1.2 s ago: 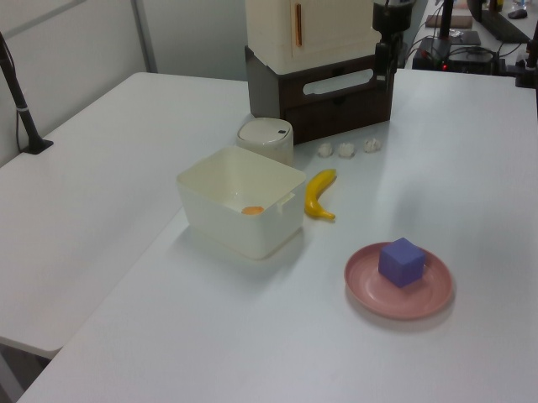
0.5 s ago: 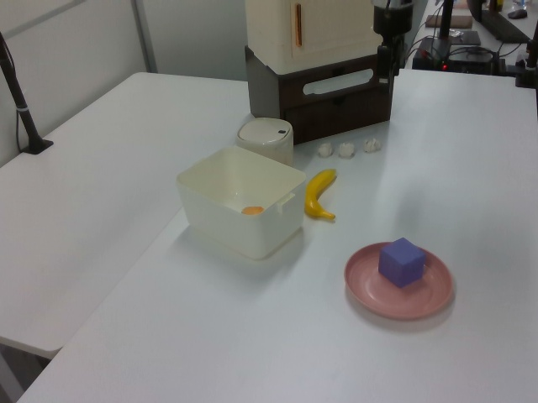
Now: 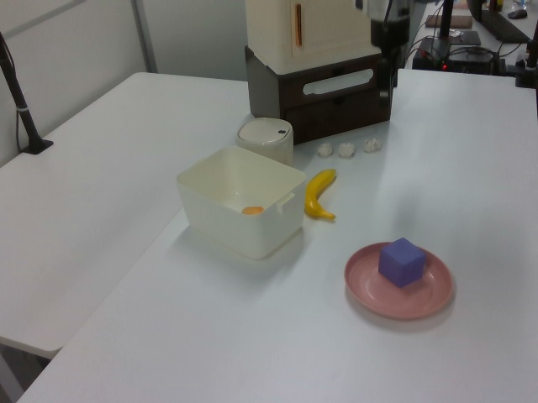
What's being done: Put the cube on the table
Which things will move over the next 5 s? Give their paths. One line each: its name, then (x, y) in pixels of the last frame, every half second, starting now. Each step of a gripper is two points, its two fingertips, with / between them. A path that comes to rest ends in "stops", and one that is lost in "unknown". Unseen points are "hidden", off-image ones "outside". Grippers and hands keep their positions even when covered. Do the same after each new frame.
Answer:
purple cube: (401, 263) (401, 263) (401, 263) (400, 263) (396, 262) (388, 256) (368, 242) (355, 232) (349, 227) (348, 229) (357, 245)
pink plate: (398, 280) (398, 280) (398, 280) (398, 280) (396, 279) (390, 272) (375, 258) (365, 248) (361, 243) (360, 242) (369, 255)
gripper: (393, 89)/(386, 106) (389, 135)/(394, 156) (393, 201)/(411, 225) (401, 240)/(427, 267) (393, 246)/(416, 270) (401, 258)/(405, 262) (390, 246)/(401, 260) (356, 207)/(377, 236) (349, 199)/(365, 229) (349, 218)/(354, 247) (356, 240)/(360, 259)

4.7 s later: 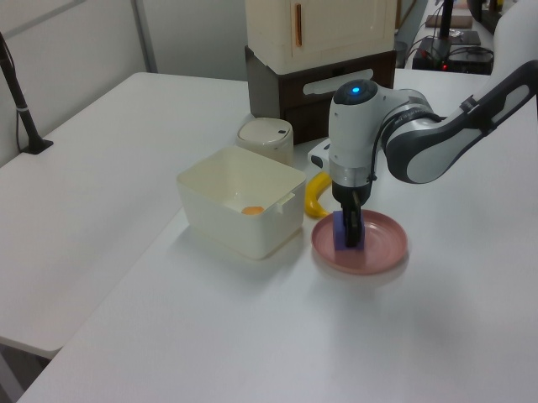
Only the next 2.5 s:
purple cube: (348, 231) (362, 253) (362, 226) (364, 181) (373, 189) (379, 195)
pink plate: (360, 242) (375, 264) stops
gripper: (349, 225)/(352, 246) (363, 250)/(367, 269) (363, 224)/(366, 243) (367, 173)/(366, 189) (372, 158)/(368, 182) (376, 105)/(364, 126)

